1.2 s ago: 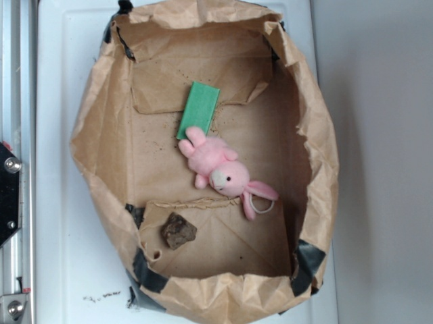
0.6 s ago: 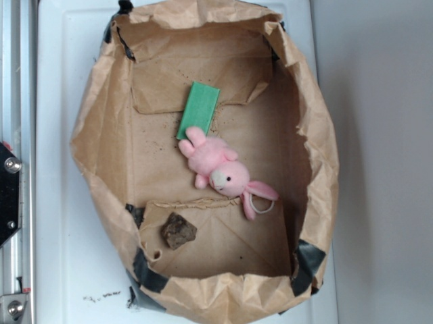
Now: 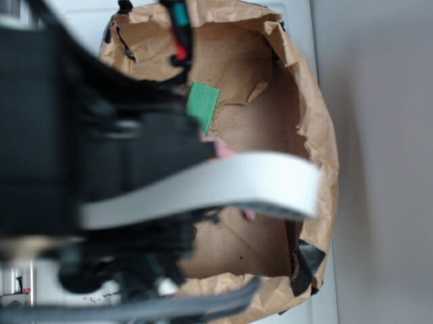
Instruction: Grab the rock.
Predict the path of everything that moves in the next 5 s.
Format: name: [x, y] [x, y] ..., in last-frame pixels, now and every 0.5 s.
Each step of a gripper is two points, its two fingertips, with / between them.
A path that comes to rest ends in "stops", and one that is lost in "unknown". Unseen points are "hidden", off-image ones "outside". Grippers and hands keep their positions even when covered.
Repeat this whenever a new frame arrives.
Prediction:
black robot gripper: [159, 132]/[159, 216] [206, 131]/[219, 211] [179, 131]/[206, 206] [171, 143]/[198, 217] [166, 148]/[195, 224] [170, 148]/[200, 223] [173, 148]/[205, 221] [177, 150]/[210, 221] [175, 158]/[207, 229] [162, 166]/[194, 237] [166, 171]/[196, 243]

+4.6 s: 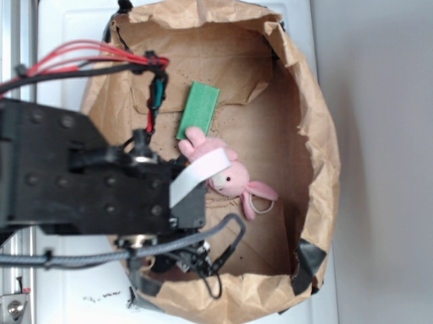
pink plush bunny: [222, 169] [222, 169] [222, 169] [222, 169] [222, 169] [222, 169] [226, 166] [230, 163] [237, 153] [239, 148] [239, 148]
green block: [198, 112] [198, 112] [198, 112] [198, 112] [198, 112] [198, 112] [199, 108] [200, 103] hidden [198, 88] hidden
black robot gripper: [161, 169]/[191, 240] [168, 172]/[197, 244] [179, 178]/[208, 247] [178, 187]/[205, 249] [178, 195]/[202, 250] [177, 204]/[198, 252] [187, 186]/[206, 232] [199, 162]/[216, 206] [198, 135]/[213, 180] [194, 127]/[208, 171] [201, 132]/[210, 176]

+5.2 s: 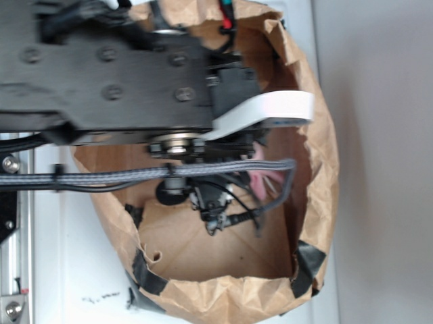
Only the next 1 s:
black robot gripper: [205, 134]/[212, 178] [215, 135]/[220, 182] [208, 139]/[212, 189]

